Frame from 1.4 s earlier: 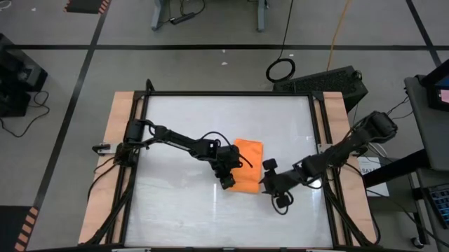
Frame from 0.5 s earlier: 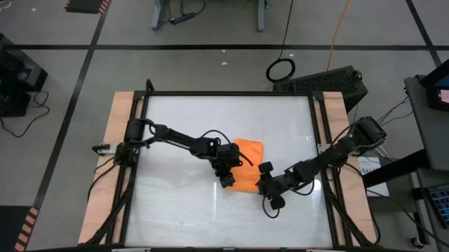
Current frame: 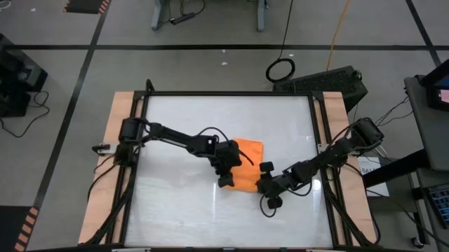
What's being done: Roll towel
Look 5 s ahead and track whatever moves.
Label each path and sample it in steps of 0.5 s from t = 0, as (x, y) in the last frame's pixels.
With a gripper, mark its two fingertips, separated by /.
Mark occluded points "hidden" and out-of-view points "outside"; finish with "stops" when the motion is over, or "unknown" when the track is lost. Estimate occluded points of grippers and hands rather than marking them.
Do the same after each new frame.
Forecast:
orange towel: (246, 165) (246, 164) (246, 164) (245, 165) (243, 168) (241, 171) (240, 172) (239, 170) stops

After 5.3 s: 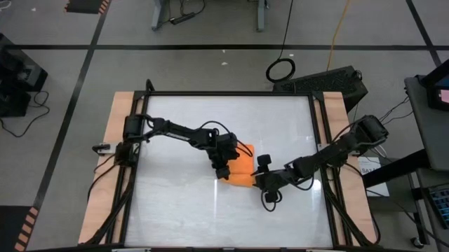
orange towel: (238, 165) (238, 165) (238, 165) (236, 166) (237, 171) (238, 171) (239, 171) (239, 171) (239, 174) (240, 176) (239, 171)
robot's left gripper: (227, 178)/(227, 178) (227, 178)/(227, 179) (227, 178)/(227, 179) (226, 179)/(226, 180) (222, 173)/(221, 178) (228, 181)/(225, 188) (226, 178)/(221, 189) (225, 178)/(223, 185) (226, 189)/(225, 189) (225, 187)/(225, 187) (223, 183)/(223, 183)
robot's right gripper: (252, 184)/(251, 175) (252, 184)/(251, 176) (253, 186)/(251, 177) (249, 183)/(249, 178) (251, 188)/(251, 188) (251, 189)/(251, 188) (250, 188)/(250, 188) (249, 188)/(249, 188) (251, 191)/(251, 190) (252, 193)/(252, 193) (254, 184)/(254, 184)

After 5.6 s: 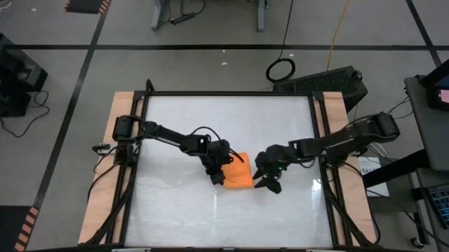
robot's left gripper: (222, 184)/(222, 184) (222, 183)/(223, 184) (222, 184)/(222, 184) (222, 184)/(222, 184) (222, 186)/(222, 187) (221, 187)/(222, 190) (224, 179)/(224, 186) (231, 180)/(228, 189) (228, 185)/(224, 194) (227, 185)/(226, 188) (229, 191)/(229, 192)
robot's right gripper: (254, 187)/(253, 180) (256, 189)/(253, 179) (250, 185)/(249, 175) (249, 181)/(249, 180) (252, 189)/(252, 189) (253, 187)/(253, 186) (254, 185)/(254, 185) (254, 183)/(254, 183) (254, 183)/(254, 182) (254, 183)/(254, 181) (257, 178)/(256, 170)

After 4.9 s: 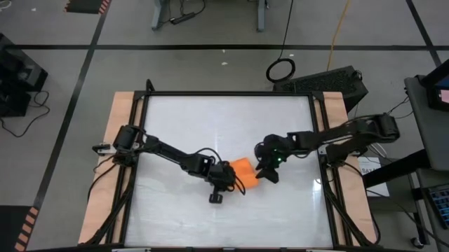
orange towel: (241, 175) (241, 180) (241, 181) (238, 182) (240, 185) (241, 185) (244, 185) (245, 185) stops
robot's left gripper: (228, 189)/(228, 190) (229, 194)/(229, 195) (230, 194)/(229, 194) (230, 196)/(230, 196) (226, 192)/(225, 193) (226, 189)/(226, 190) (231, 185)/(228, 194) (233, 190)/(228, 199) (231, 187)/(227, 196) (230, 187)/(229, 190) (233, 191)/(233, 191)
robot's right gripper: (256, 178)/(256, 171) (260, 188)/(257, 178) (255, 191)/(251, 181) (250, 188)/(249, 182) (255, 196)/(255, 195) (254, 195)/(254, 194) (256, 193)/(256, 192) (255, 190)/(255, 190) (254, 190)/(254, 189) (255, 192)/(255, 188) (263, 192)/(260, 181)

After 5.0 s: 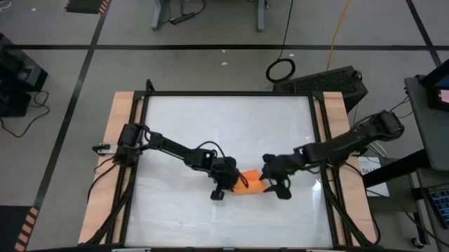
robot's left gripper: (233, 191)/(233, 191) (233, 190)/(233, 190) (232, 192)/(232, 192) (230, 194)/(229, 194) (229, 193)/(229, 194) (231, 185)/(231, 185) (230, 176)/(231, 181) (229, 176)/(230, 183) (222, 164)/(223, 171) (221, 160)/(220, 169) (207, 146)/(208, 155)
robot's right gripper: (263, 192)/(260, 181) (262, 193)/(259, 183) (259, 188)/(256, 178) (259, 189)/(259, 189) (262, 193)/(262, 193) (262, 185)/(262, 184) (262, 187)/(262, 185) (261, 183)/(261, 180) (265, 179)/(265, 174) (271, 179)/(269, 173) (284, 156)/(283, 149)

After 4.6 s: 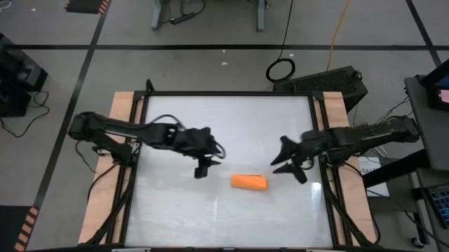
robot's left gripper: (221, 155)/(220, 165) (203, 148)/(205, 156) (194, 148)/(196, 155) (188, 144)/(191, 151) stops
robot's right gripper: (273, 174)/(270, 167) (284, 157)/(282, 150) (278, 157)/(278, 150) stops

